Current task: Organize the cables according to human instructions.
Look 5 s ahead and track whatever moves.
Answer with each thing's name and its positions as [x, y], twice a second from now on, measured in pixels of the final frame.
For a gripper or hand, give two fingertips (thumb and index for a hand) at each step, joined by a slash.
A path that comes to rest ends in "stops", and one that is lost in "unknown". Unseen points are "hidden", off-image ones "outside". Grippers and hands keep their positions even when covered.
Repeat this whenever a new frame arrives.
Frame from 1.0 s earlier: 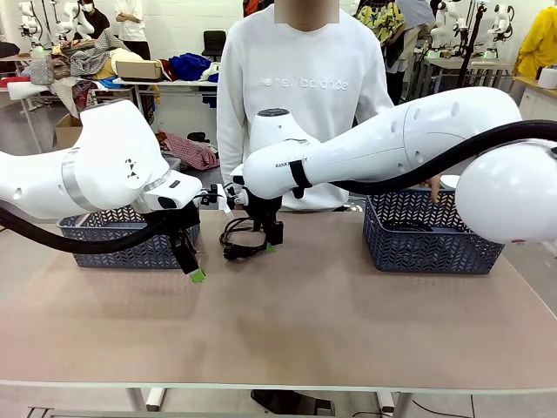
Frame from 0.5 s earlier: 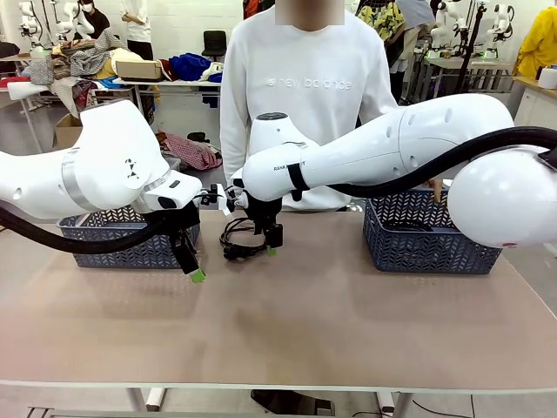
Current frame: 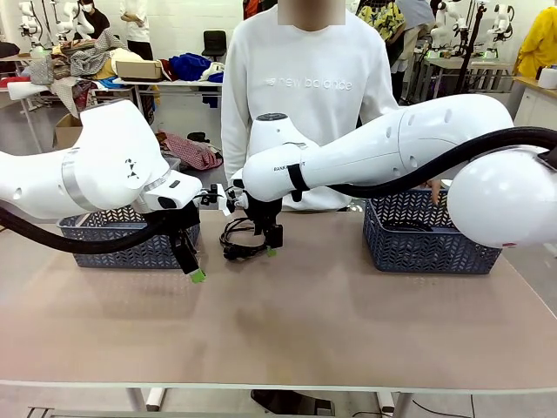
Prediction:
coiled black cable: [244, 239] [244, 239] [244, 239] [244, 239] [248, 238] [253, 229] [258, 221] [282, 203] [324, 184] [364, 182] [399, 190]
hand on the right: [423, 187]/[435, 205] [423, 187]/[435, 205] [424, 188]/[434, 205] [425, 189]/[435, 206] [424, 187]/[434, 204] outside outside [359, 193]/[365, 199] outside outside outside
robot's right gripper: [258, 236]/[269, 255] [258, 237]/[269, 256] [258, 241]/[267, 261] [259, 246]/[265, 260] [261, 251]/[263, 255] [262, 251]/[264, 254] [263, 238]/[264, 242] [281, 208]/[282, 211] [324, 190]/[325, 193] [373, 188]/[373, 191] [402, 202]/[402, 206]

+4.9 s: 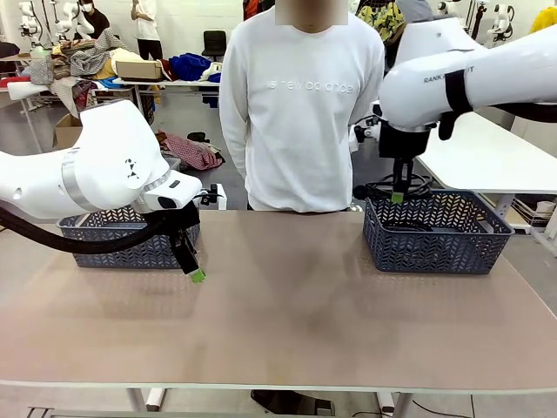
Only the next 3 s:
coiled black cable: [394, 188] [417, 197] [424, 207] [420, 218] [420, 230] stops
robot's right gripper: [397, 199]/[396, 203] [424, 206]/[423, 210] [428, 216]/[427, 220] [424, 218]/[423, 224] [424, 205]/[419, 222] [424, 202]/[419, 221] [427, 199]/[422, 220]

